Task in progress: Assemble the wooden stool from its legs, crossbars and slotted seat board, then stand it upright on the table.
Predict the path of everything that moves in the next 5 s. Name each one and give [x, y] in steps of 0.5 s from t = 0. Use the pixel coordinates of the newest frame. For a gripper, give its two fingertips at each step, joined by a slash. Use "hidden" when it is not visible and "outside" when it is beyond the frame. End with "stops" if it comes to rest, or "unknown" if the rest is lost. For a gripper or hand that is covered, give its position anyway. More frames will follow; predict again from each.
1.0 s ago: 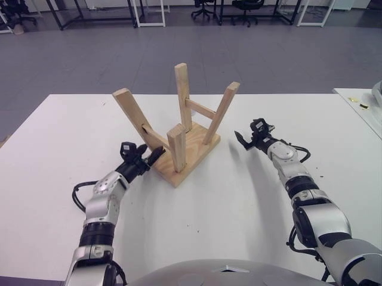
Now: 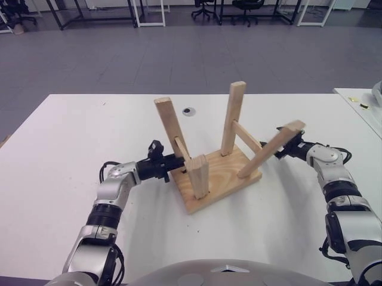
wooden stool: [216, 155] [215, 157] [215, 159] [212, 158] [210, 158] [210, 162] [211, 164] [214, 166] [219, 169] [224, 173] [228, 175]
left gripper: [186, 160]/[179, 155] [175, 170]/[164, 163] [164, 181]/[149, 171] [162, 197]/[145, 188] [161, 189]/[145, 179] [155, 188]/[142, 174] [154, 198]/[146, 182] [168, 186]/[164, 175] [169, 169]/[165, 165] [170, 152]/[166, 156] [163, 132]/[160, 142]
right gripper: [260, 142]/[276, 127] [258, 161]/[274, 146] [255, 181]/[272, 165] [257, 186]/[273, 166] [260, 184]/[273, 159] [263, 188]/[274, 161] [258, 201]/[264, 175] [253, 193]/[258, 179] [257, 176]/[262, 170] [261, 160]/[265, 162] [272, 141]/[274, 148]

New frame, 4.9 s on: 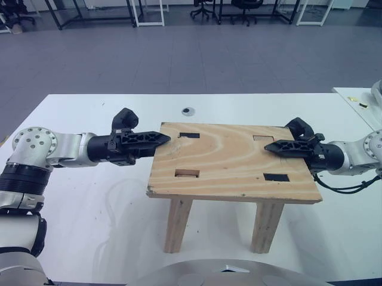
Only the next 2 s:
left gripper: [171, 138]/[167, 148] [134, 109]/[129, 118] [131, 109]/[104, 110] [135, 107]/[101, 107] [132, 103]/[98, 104]
right gripper: [264, 147]/[267, 155] [302, 114]/[301, 123] [305, 104]/[327, 108] [317, 110]/[352, 112] [330, 116]/[366, 119]

